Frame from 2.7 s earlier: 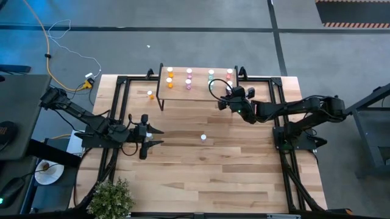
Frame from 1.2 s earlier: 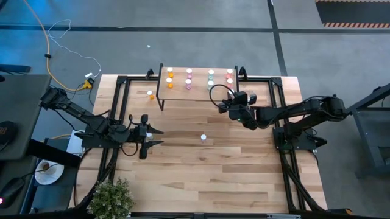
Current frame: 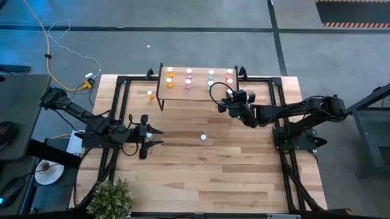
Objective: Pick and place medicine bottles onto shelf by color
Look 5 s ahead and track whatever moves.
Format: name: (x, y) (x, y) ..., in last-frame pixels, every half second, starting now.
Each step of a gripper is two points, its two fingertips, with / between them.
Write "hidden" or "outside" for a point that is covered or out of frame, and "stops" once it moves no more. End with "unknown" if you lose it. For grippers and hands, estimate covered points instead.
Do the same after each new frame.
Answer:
robot's left gripper: (164, 134)/(164, 141) (164, 134)/(164, 141) (164, 134)/(164, 141) (164, 134)/(164, 141) (164, 134)/(164, 141) (164, 134)/(164, 141) (160, 132)/(161, 139) (148, 133)/(148, 140) (146, 133)/(147, 139) (146, 130)/(149, 136) (146, 129)/(150, 134)
robot's right gripper: (226, 93)/(230, 92) (225, 94)/(230, 92) (225, 93)/(232, 91) (225, 92)/(233, 90) (225, 88)/(232, 87) (228, 83)/(236, 81) (230, 92)/(237, 88) (229, 103)/(235, 98) (228, 105)/(234, 100) stops

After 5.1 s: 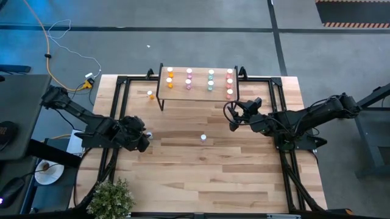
teal medicine bottle: (150, 136) (150, 136) (150, 136) (150, 136) (150, 136) (151, 136) (157, 140) (166, 144) (170, 141) stops
robot's left gripper: (146, 129)/(150, 135) (146, 131)/(151, 137) (146, 132)/(152, 138) (146, 131)/(152, 138) (147, 132)/(151, 136) (148, 132)/(150, 136) (155, 137)/(157, 141) (164, 142)/(165, 146) (169, 138)/(170, 143) stops
robot's right gripper: (228, 107)/(234, 102) (228, 107)/(234, 102) (228, 107)/(234, 102) (228, 107)/(234, 102) (228, 107)/(234, 102) (228, 107)/(234, 102) (223, 117)/(227, 111) (214, 129)/(217, 122) (206, 140)/(208, 133) (203, 148)/(205, 139) (199, 155)/(202, 146)

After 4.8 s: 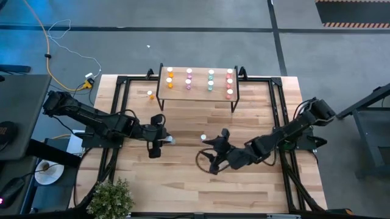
teal medicine bottle: (171, 140) (171, 140) (172, 143) (173, 146) (174, 147) (174, 147) (175, 147) (176, 146) (176, 145) stops
robot's left gripper: (171, 137)/(170, 141) (171, 137)/(171, 142) (172, 141)/(170, 146) (175, 143)/(173, 148) (175, 145)/(173, 149) (175, 145)/(173, 149) (177, 144)/(175, 149) (178, 143)/(177, 148) (179, 142)/(177, 148) (180, 140)/(177, 147) (180, 138)/(177, 148)
robot's right gripper: (200, 151)/(203, 142) (199, 152)/(204, 144) (195, 149)/(200, 142) (188, 150)/(193, 141) (183, 151)/(186, 141) (179, 151)/(183, 141) (178, 151)/(180, 142) (177, 149)/(179, 141) (177, 147)/(178, 142) stops

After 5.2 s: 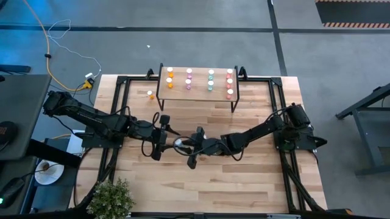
teal medicine bottle: (179, 144) (184, 141) (196, 131) (210, 123) (225, 116) (228, 111) (214, 113) (215, 107) (216, 100) (212, 100) (208, 101)
robot's left gripper: (180, 136)/(178, 146) (179, 134)/(176, 144) (170, 131)/(168, 141) (166, 125)/(164, 136) (166, 123)/(164, 134) (165, 119)/(165, 129) (164, 114)/(165, 125) stops
robot's right gripper: (178, 147)/(179, 143) (181, 146)/(183, 142) (193, 132)/(197, 129) (205, 124)/(209, 122) (222, 115)/(226, 113) (225, 110)/(229, 109) (213, 113)/(216, 111) (199, 105)/(202, 102) (208, 99)/(212, 96) (208, 101)/(211, 98) (204, 99)/(208, 98)

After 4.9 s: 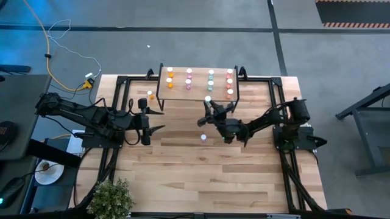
teal medicine bottle: (208, 102) (209, 99) (209, 96) (210, 93) stops
robot's right gripper: (204, 101)/(208, 99) (205, 98)/(209, 97) (207, 94)/(211, 93) (208, 92)/(212, 92) (207, 91)/(211, 90) (208, 90)/(211, 90) (206, 91)/(212, 90) (207, 93)/(214, 92) (207, 97)/(215, 96) (203, 102)/(211, 100) (200, 99)/(208, 96)

